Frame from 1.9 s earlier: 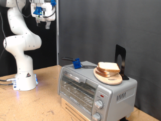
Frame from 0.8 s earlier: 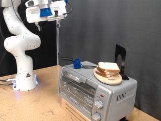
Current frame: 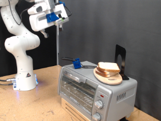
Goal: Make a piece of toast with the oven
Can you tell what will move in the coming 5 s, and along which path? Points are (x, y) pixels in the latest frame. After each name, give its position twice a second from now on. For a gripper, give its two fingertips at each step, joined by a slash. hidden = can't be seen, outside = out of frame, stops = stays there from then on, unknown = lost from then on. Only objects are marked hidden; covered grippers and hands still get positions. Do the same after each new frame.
glass oven door with silver handle: (77, 91) (77, 91) (77, 91) (77, 91) (77, 91) (77, 91) (77, 91) (76, 92) (74, 93) (72, 95) (71, 96)
gripper: (49, 36)/(59, 32) (53, 46)/(64, 41) (53, 49)/(65, 44) (52, 51)/(64, 47) (53, 60)/(65, 55) (56, 69)/(67, 64) (56, 76)/(67, 72) (54, 77)/(66, 73) (48, 79)/(61, 75) (43, 81)/(56, 79) (42, 88)/(55, 86)

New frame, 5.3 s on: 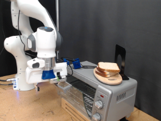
glass oven door with silver handle: (71, 96) (70, 97) (70, 97) (69, 97) (66, 101) (64, 104) (62, 109) (62, 111) (61, 113) (60, 114) (60, 114)
gripper: (41, 90)/(54, 88) (39, 91)/(53, 88) (38, 91)/(51, 89) (38, 89)/(51, 85) (32, 89)/(46, 86) (28, 93)/(42, 91) (24, 98)/(39, 97) (24, 109)/(38, 110) (27, 115)/(41, 115) (33, 109)/(47, 106) (33, 101)/(47, 97)

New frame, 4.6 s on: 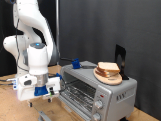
gripper: (33, 107)/(47, 103) (34, 100)/(47, 96) (25, 90)/(38, 83) (19, 81)/(33, 73) (31, 70)/(42, 60) (40, 56)/(47, 48) (48, 51)/(52, 44) (61, 37)/(62, 33) (65, 30)/(66, 27) (69, 36)/(69, 34) (71, 46)/(71, 44)

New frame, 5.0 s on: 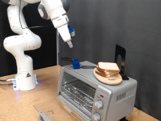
gripper: (71, 46)/(71, 44) (73, 53)/(73, 50) (74, 58)/(74, 55) (75, 62)/(75, 59) (76, 64)/(76, 61) (77, 66)/(77, 62) (77, 66)/(77, 63) (78, 66)/(78, 64) (78, 66)/(78, 64) (78, 67)/(79, 64) (79, 66)/(79, 62)

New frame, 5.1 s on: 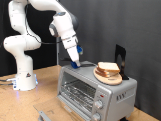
gripper: (79, 65)/(79, 61) (80, 62)/(78, 59) (78, 60)/(76, 57) (76, 60)/(74, 57) (75, 63)/(73, 59) (75, 64)/(73, 60) (75, 64)/(73, 61) (76, 64)/(73, 61) (76, 66)/(73, 62) (76, 65)/(74, 63) (77, 65)/(75, 63)

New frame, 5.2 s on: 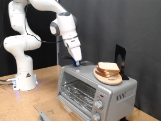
black spatula with blue grip block: (78, 61) (76, 55) (77, 50) (76, 46) (74, 45) (72, 48) (69, 54) (68, 55) (67, 55) (67, 56) (68, 58)
gripper: (77, 64)/(76, 62) (76, 58)/(74, 57) (74, 55)/(73, 53) (76, 48)/(77, 46) (70, 49)/(72, 47) (68, 51)/(71, 49) (63, 58)/(67, 56) (63, 59)/(66, 57) (61, 59)/(64, 56) (61, 61)/(64, 58) (64, 61)/(67, 59)

